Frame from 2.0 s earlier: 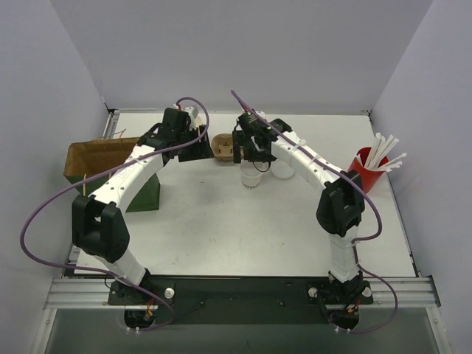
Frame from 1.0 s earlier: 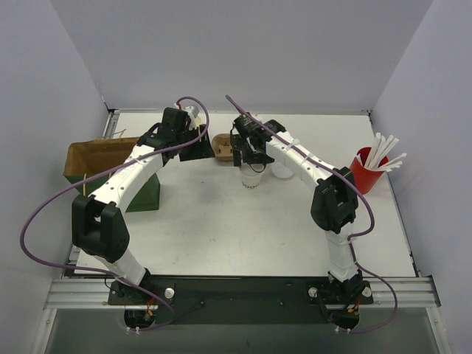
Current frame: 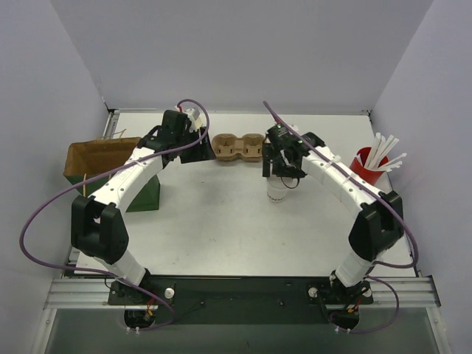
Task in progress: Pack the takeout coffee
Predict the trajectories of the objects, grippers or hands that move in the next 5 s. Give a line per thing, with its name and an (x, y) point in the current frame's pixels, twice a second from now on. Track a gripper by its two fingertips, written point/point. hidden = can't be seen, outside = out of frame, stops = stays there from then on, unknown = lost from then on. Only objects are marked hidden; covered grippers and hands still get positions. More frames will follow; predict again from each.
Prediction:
white lidded coffee cup: (278, 188) (336, 212) (342, 212) (342, 212) (342, 212) (342, 212) hidden hidden hidden hidden hidden
robot's left gripper: (200, 159)/(215, 157) (204, 158)/(220, 156) (205, 158)/(221, 156) (205, 158)/(221, 156) (205, 158)/(221, 156) (215, 154)/(226, 153) (211, 138)/(220, 138) (208, 141)/(216, 141) stops
robot's right gripper: (270, 175)/(289, 176) (330, 199)/(348, 209) (337, 200)/(358, 213) (336, 202)/(359, 216) (336, 193)/(359, 207) (289, 160)/(308, 165) (266, 141)/(275, 143) (262, 141)/(270, 142) (262, 142)/(270, 143) (261, 145)/(267, 145) (262, 146)/(266, 146)

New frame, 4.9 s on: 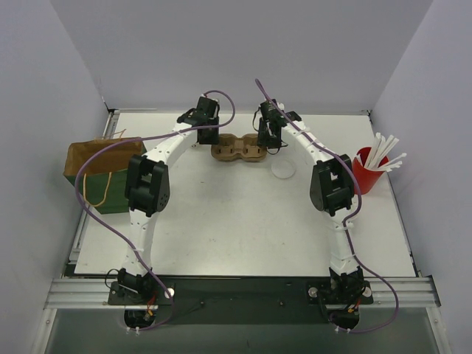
brown pulp cup carrier: (239, 147) (239, 147) (239, 146) (239, 142) (240, 138) (248, 178) (254, 214) stops
robot's left gripper: (210, 142)/(216, 142) (211, 143)/(215, 143) (212, 142)/(213, 142) (213, 140)/(214, 140) (213, 136)/(214, 136) (220, 176)/(221, 176) (218, 201)/(231, 201) (201, 164)/(217, 162) (197, 163)/(213, 162) (193, 155)/(209, 153) (169, 145)/(186, 140)
robot's right gripper: (261, 146)/(266, 146) (263, 146)/(264, 146) (263, 146)/(263, 146) (263, 146)/(263, 146) (265, 140)/(265, 140) (276, 179)/(278, 179) (273, 191)/(287, 193) (251, 208)/(265, 211) (248, 214)/(261, 218) (247, 217)/(259, 220) (248, 219)/(256, 220)

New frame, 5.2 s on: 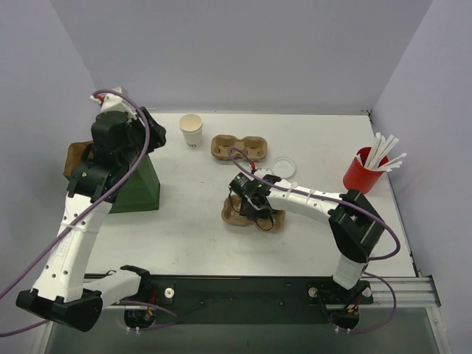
brown pulp cup carrier: (253, 214) (249, 196) (249, 197) (253, 197) (254, 199) (254, 199) (254, 200) (255, 201) (256, 202) (262, 200) (273, 184)
green paper bag: (112, 175) (112, 175) (112, 175) (112, 175) (112, 175) (112, 175) (112, 175) (112, 175) (115, 174) (121, 170) (167, 152)
robot's left gripper: (146, 135)/(164, 129) (96, 147)/(108, 135) (91, 164)/(98, 148) (97, 172)/(103, 158) (97, 179)/(102, 166) (97, 177)/(101, 166) (93, 170)/(97, 158) (97, 178)/(100, 166) (99, 179)/(101, 175) (103, 171)/(103, 171) (148, 145)/(148, 145)
robot's right gripper: (248, 215)/(256, 216) (244, 198)/(252, 199) (245, 198)/(253, 198) (247, 199)/(256, 199) (248, 201)/(256, 202) (248, 201)/(256, 202) (248, 201)/(256, 201) (249, 203)/(257, 203) (251, 204)/(259, 205) (254, 200)/(262, 201) (263, 182)/(271, 181)

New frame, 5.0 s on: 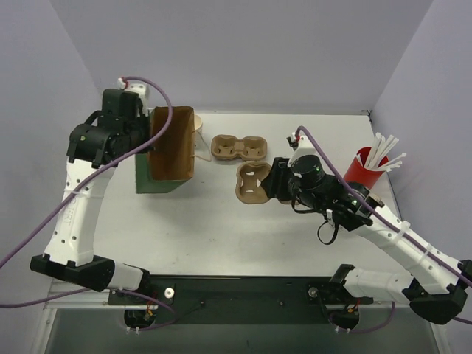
brown pulp cup carrier: (274, 184) (257, 183) (225, 181) (214, 189) (227, 194) (231, 198) (235, 202) stops
green paper bag: (165, 150) (199, 175) (206, 184) (212, 190) (224, 192) (229, 199) stops
robot's left gripper: (145, 144)/(145, 144) (181, 159)/(181, 159) (198, 167)/(198, 167) (207, 169)/(207, 169) (215, 170)/(215, 170) (218, 178)/(218, 178) (223, 179)/(223, 179) (216, 169)/(216, 169) (203, 163)/(212, 166) (192, 172)/(207, 176) (198, 171)/(212, 177)
robot's right gripper: (263, 182)/(271, 182) (249, 182)/(256, 178) (217, 185)/(221, 178) (205, 195)/(208, 189) (223, 197)/(227, 193) (229, 199)/(234, 195) (237, 203)/(241, 199) (234, 207)/(238, 202) stops

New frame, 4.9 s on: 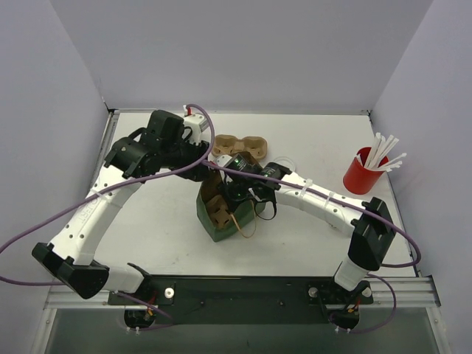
robot's left gripper: (197, 171)/(211, 177) (198, 172)/(212, 178) (199, 177)/(213, 184) (206, 176)/(215, 182) (199, 178)/(199, 178) (194, 177)/(194, 177) (195, 177)/(195, 177) (196, 177)/(196, 177) (198, 178)/(198, 178) stops

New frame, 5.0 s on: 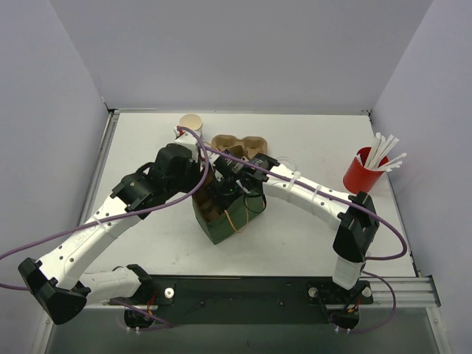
brown pulp cup carrier: (227, 202) (228, 203) (230, 202) (234, 199) (232, 193) (224, 187) (227, 185) (228, 187) (231, 188) stops
green paper bag: (229, 197) (230, 195) (232, 194) (236, 196) (230, 191) (222, 188) (222, 187) (223, 189) (227, 189) stops
robot's left gripper: (201, 179)/(201, 179) (202, 178)/(202, 178) (203, 175)/(203, 175) (206, 178)/(206, 178) (205, 181)/(205, 181) (198, 188)/(198, 188) (200, 187)/(200, 187) (200, 188)/(204, 187) (198, 172)/(207, 171) (200, 176)/(210, 177) (192, 167)/(203, 167)
robot's right gripper: (223, 211)/(238, 197) (224, 210)/(240, 196) (224, 209)/(241, 195) (221, 201)/(238, 186) (213, 180)/(233, 169) (225, 160)/(248, 160) (234, 167)/(247, 167) (241, 172)/(241, 172) stops

